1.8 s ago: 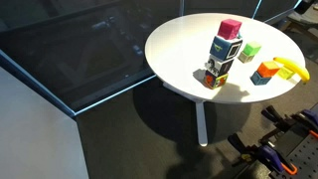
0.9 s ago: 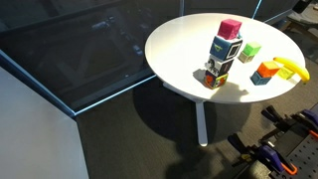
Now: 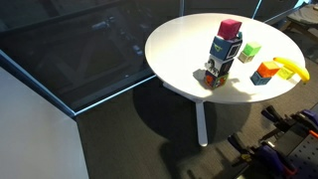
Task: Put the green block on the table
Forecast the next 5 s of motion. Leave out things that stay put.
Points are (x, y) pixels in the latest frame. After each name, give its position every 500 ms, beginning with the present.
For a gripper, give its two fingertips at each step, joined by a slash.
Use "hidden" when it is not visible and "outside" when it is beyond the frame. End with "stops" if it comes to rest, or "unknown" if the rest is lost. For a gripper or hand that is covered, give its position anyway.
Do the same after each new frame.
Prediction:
gripper: outside/(281, 0) (299, 0)/(272, 5) (294, 6)/(269, 10) (287, 9)/(265, 13) (288, 14)/(269, 19) (287, 15)/(269, 20) (287, 15)/(269, 20) (287, 17)/(269, 20) (280, 21)/(263, 24) (274, 29)/(258, 32) (268, 36)/(254, 40)

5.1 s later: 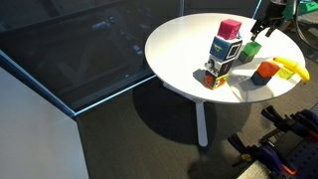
green block: (252, 49) (252, 49) (252, 49) (252, 49) (252, 49) (252, 49) (251, 49) (251, 47) (248, 44) (246, 55) (248, 59)
gripper: (266, 37)/(252, 40) (262, 37)/(248, 41) (261, 38)/(247, 43) (260, 39)/(247, 43) (260, 40)/(247, 45) (258, 43)/(246, 47) (254, 46)/(247, 49) (254, 44)/(247, 47) (250, 42)/(243, 44) (248, 52)/(242, 56) (251, 56)/(246, 61)

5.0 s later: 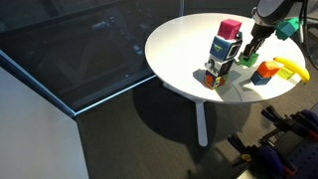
green block: (248, 59) (250, 60) (250, 62) (249, 66) (251, 70) (253, 74) (251, 77) stops
gripper: (251, 56)/(246, 61) (252, 56)/(249, 62) (249, 58)/(249, 64) (246, 63)/(247, 69) (249, 66)/(250, 73) (251, 70)/(252, 76) (251, 66)/(255, 77) (252, 59)/(253, 71) (257, 55)/(250, 65) (263, 57)/(252, 65) (262, 51)/(249, 59)

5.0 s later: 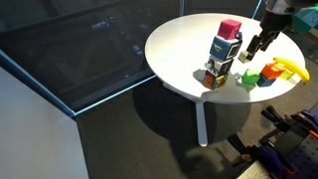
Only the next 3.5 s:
gripper: (262, 51)/(249, 59) (255, 45)/(240, 54) (261, 42)/(244, 51) (272, 35)/(254, 44) (278, 26)/(259, 36) (285, 19)/(265, 28) (290, 14)/(270, 23) (290, 14)/(270, 23)

